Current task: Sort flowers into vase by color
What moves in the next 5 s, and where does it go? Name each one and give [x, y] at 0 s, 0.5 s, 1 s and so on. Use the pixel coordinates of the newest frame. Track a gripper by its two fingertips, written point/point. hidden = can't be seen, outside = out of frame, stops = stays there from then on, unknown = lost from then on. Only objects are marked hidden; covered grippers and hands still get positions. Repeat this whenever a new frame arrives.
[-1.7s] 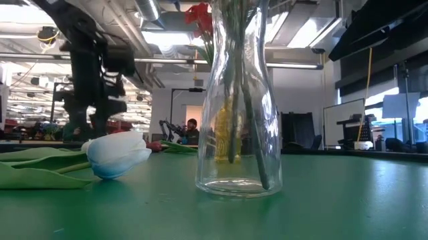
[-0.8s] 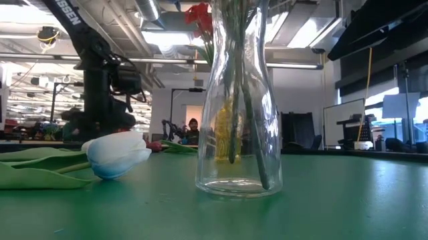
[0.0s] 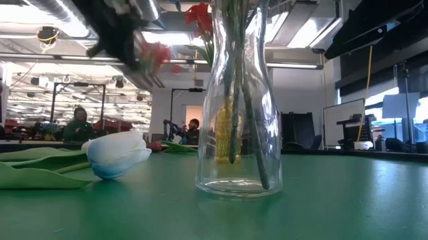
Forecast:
robot's left gripper: [138, 68]/[138, 68] outside outside outside outside outside outside outside outside outside outside
robot's right gripper: [334, 44]/[327, 58] [318, 49]/[320, 55] [333, 99]/[327, 102] [340, 101]/[327, 106] [340, 101]/[327, 106] [337, 95]/[325, 102] stops

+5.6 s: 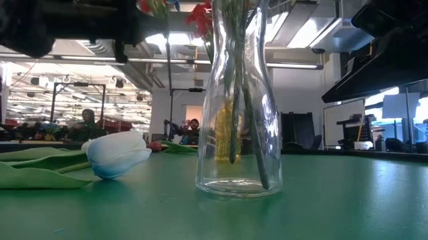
red flower sprig: [167, 28] [187, 32] [208, 36] [225, 40] [226, 44] [226, 48] [225, 52] [225, 55] stops
robot's left gripper: [167, 25]/[167, 25] [197, 16]/[197, 16] [218, 27]/[218, 27] [224, 45]/[224, 45] [224, 46]/[224, 46] [217, 56]/[222, 51] [186, 55]/[194, 47] [112, 73]/[108, 57] outside outside outside
robot's right gripper: [336, 94]/[324, 100] [333, 92]/[322, 99] [333, 92]/[322, 99] [334, 93]/[322, 99] [333, 91]/[322, 98] [333, 91]/[322, 98] [333, 91]/[322, 98] [330, 89]/[321, 97] [315, 94]/[311, 102] stops

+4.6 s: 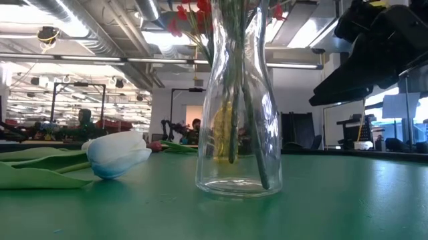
blue and white tulip: [64, 164] [64, 164] [69, 161] hidden hidden hidden hidden hidden hidden hidden [221, 10]

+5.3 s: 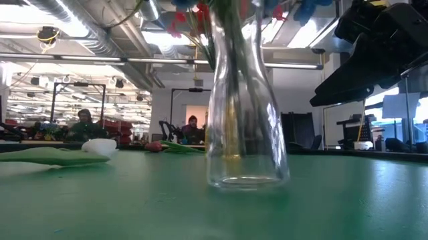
blue and white tulip: [231, 10] [249, 10] [249, 12] [205, 12] [223, 15] [246, 18] [273, 27] [276, 43] [277, 53] stops
clear glass vase: [243, 101] [259, 103] [259, 103] [237, 97] [254, 97] [269, 98] [282, 102] [280, 103] stops
robot's left gripper: outside outside outside outside outside outside outside outside outside [82, 71]/[82, 65] [98, 84]/[98, 70]
robot's right gripper: [315, 94]/[311, 104] [314, 56]/[304, 79] [317, 52]/[305, 75] [320, 58]/[307, 80] [315, 52]/[303, 73] [323, 50]/[305, 77] [305, 45]/[291, 72] [314, 86]/[298, 104] [334, 78]/[327, 84] [330, 50]/[331, 56] [291, 78]/[296, 84]

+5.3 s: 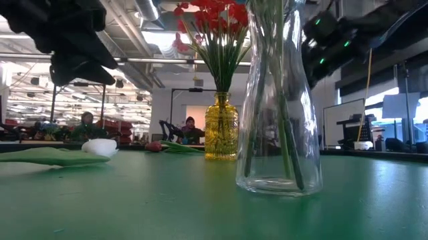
red tulip: [184, 147] [184, 147] [184, 147] [181, 148] [200, 129] [232, 82] hidden hidden hidden hidden hidden
robot's left gripper: [113, 81]/[115, 66] [122, 86]/[126, 73] [123, 86]/[127, 72] [123, 84]/[127, 70] [120, 81]/[123, 66] [122, 80]/[125, 66] outside outside outside outside outside
robot's right gripper: [271, 94]/[274, 98] [256, 142]/[260, 144] [246, 155]/[251, 153] [258, 164]/[259, 163] [271, 137]/[271, 137] [287, 80]/[287, 80] [297, 15]/[297, 15] outside outside outside outside

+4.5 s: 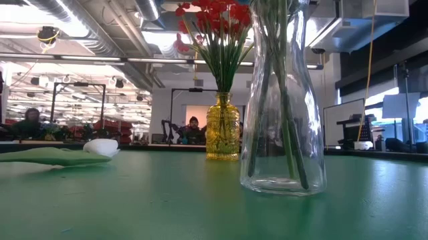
red tulip: hidden hidden hidden hidden [166, 17] [181, 22] [191, 28] [198, 38] [203, 40] [207, 39] [207, 41]
robot's left gripper: outside outside outside outside outside outside [187, 3]/[187, 3] [195, 11]/[195, 11] [197, 8]/[197, 8] [196, 8]/[196, 8] [197, 13]/[197, 13]
robot's right gripper: outside outside outside outside/[315, 14] [310, 31]/[311, 45] [307, 31]/[308, 46] [305, 37]/[307, 51] [301, 42]/[303, 56] stops

